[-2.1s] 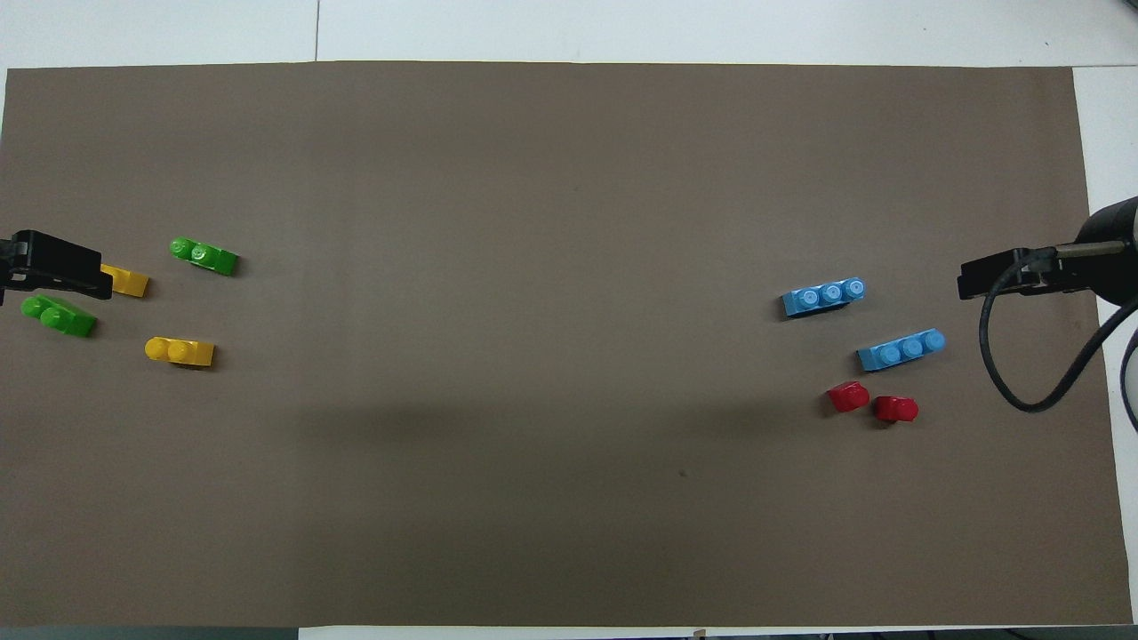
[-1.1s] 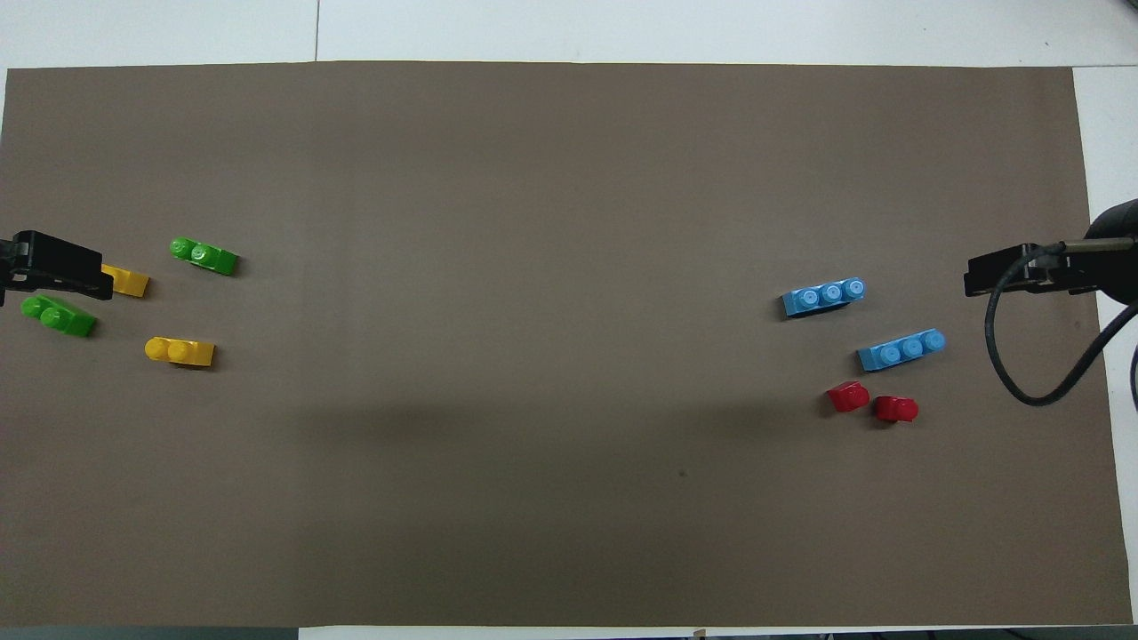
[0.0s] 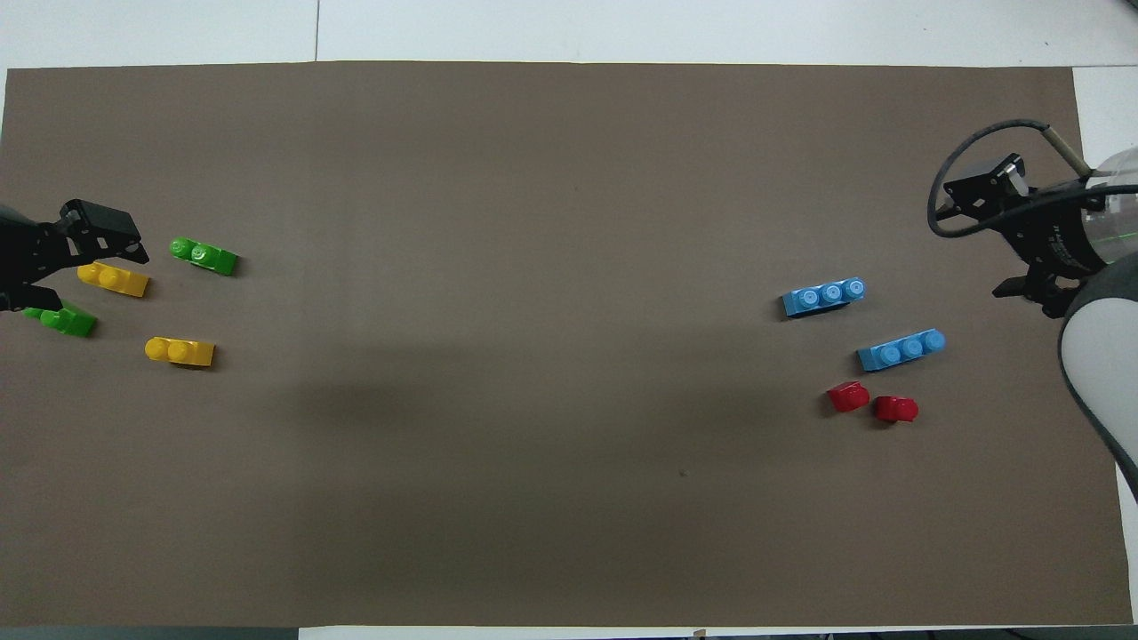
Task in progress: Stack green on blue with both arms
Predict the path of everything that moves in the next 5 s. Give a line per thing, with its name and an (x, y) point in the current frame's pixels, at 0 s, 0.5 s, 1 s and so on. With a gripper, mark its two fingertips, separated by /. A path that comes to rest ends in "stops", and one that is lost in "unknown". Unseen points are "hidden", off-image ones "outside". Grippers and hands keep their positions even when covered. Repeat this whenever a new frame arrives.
green brick: (204, 256) (204, 256) (204, 256) (204, 256) (204, 256) (204, 256) (204, 256) (204, 256) (204, 255) (200, 249) (215, 235)
long blue brick: (823, 297) (823, 297) (823, 297) (823, 297) (823, 297) (823, 297) (823, 297) (791, 275) (714, 250) (573, 272) (523, 313)
robot's left gripper: (135, 253)/(53, 296) (142, 244)/(78, 298) (139, 233)/(92, 292) (150, 217)/(119, 278) (176, 216)/(150, 276) (176, 206)/(159, 266) (196, 223)/(180, 282) (196, 223)/(180, 281) (197, 232)/(186, 274) (193, 235)/(187, 256) (203, 221)/(197, 244)
robot's right gripper: (1003, 284)/(943, 215) (942, 290)/(910, 216) (890, 291)/(863, 225) (876, 305)/(848, 245) (867, 310)/(842, 252) (856, 318)/(835, 260) (844, 309)/(831, 272) (839, 279)/(832, 257) (732, 260)/(726, 236) (592, 288)/(592, 262) (544, 328)/(545, 304)

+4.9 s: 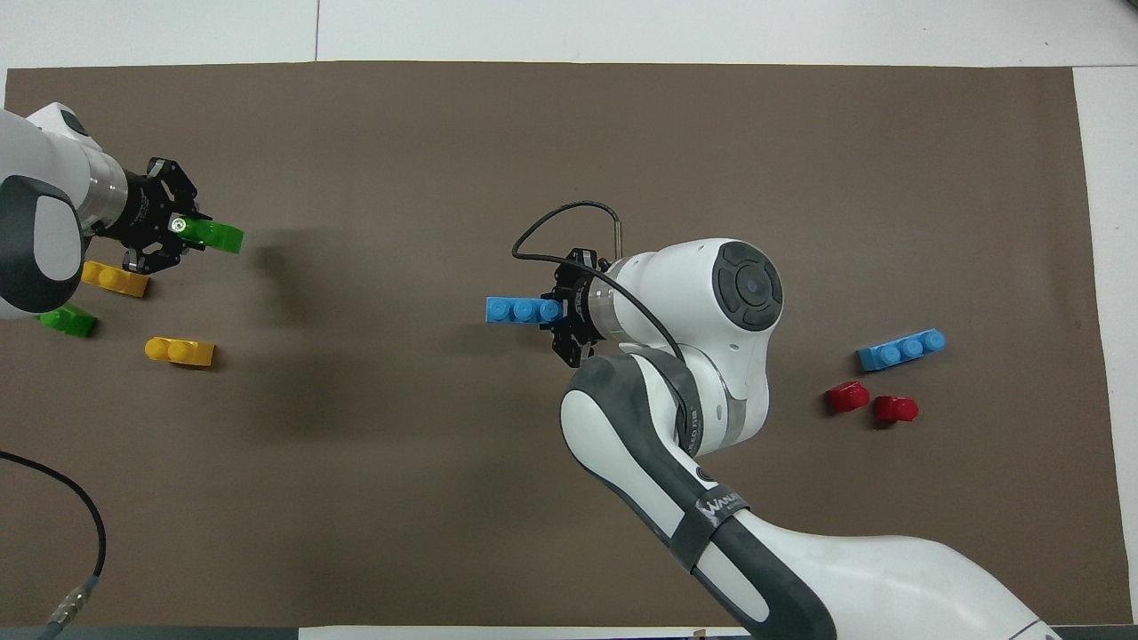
green brick: (206, 233) (285, 257) (390, 293) (475, 328) (499, 346) (501, 348) (500, 344) (501, 341) (505, 337) (510, 330) (510, 329)
long blue brick: (523, 311) (523, 322) (523, 330) (520, 340) (519, 343) (519, 343) (519, 343) (519, 343) (522, 340) stops
robot's left gripper: (201, 219)/(195, 242) (281, 236)/(275, 262) (389, 279)/(386, 304) (474, 313)/(474, 338) (485, 332)/(484, 356) (490, 334)/(490, 358) (487, 329)/(487, 352) (488, 326)/(487, 350) (490, 324)/(490, 348) (464, 291)/(463, 354) (423, 277)/(421, 345)
robot's right gripper: (546, 325)/(547, 300) (544, 338)/(547, 315) (542, 345)/(544, 322) (534, 356)/(536, 333) (534, 356)/(536, 333) (534, 356)/(536, 333) (535, 356)/(536, 333) (535, 356)/(536, 333) (536, 355)/(537, 332) (550, 356)/(554, 314) (573, 356)/(575, 295)

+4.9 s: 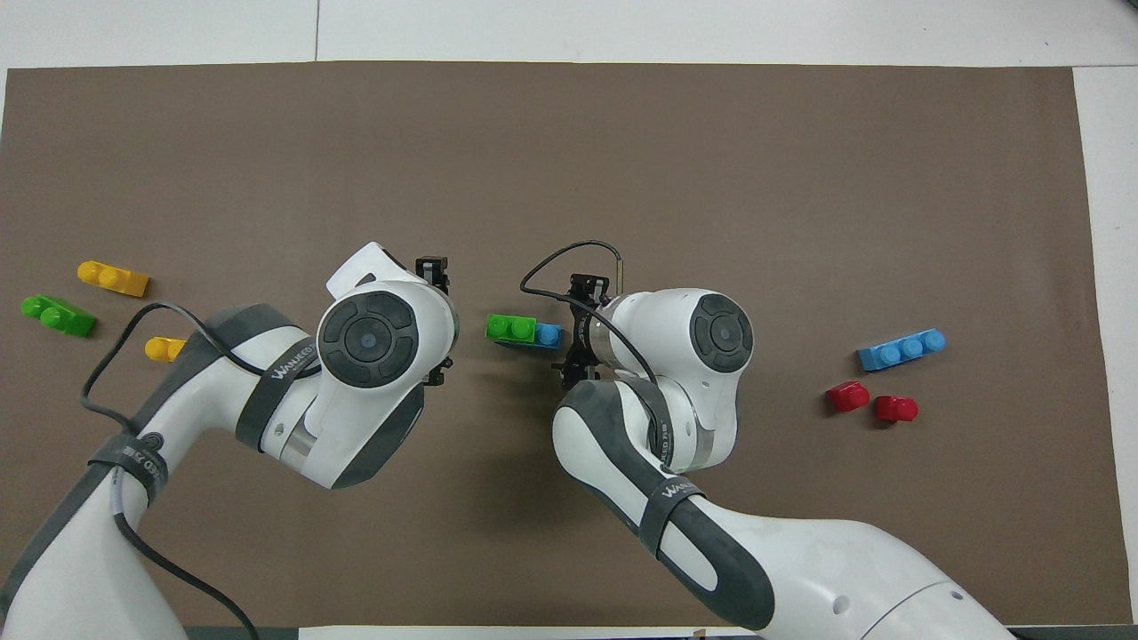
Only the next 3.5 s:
robot's left gripper: (438, 282)/(437, 349) (374, 267)/(364, 337) (310, 265)/(274, 329) (238, 260)/(174, 306) (202, 262)/(117, 285) (172, 286)/(77, 295) (166, 297)/(69, 305) (152, 285)/(56, 295)
robot's right gripper: (558, 363)/(563, 301) (642, 335)/(627, 274) (790, 295)/(744, 242) (898, 277)/(822, 248) (1008, 262)/(915, 263) (1025, 254)/(930, 260) (1029, 270)/(933, 276) (1030, 273)/(935, 278)

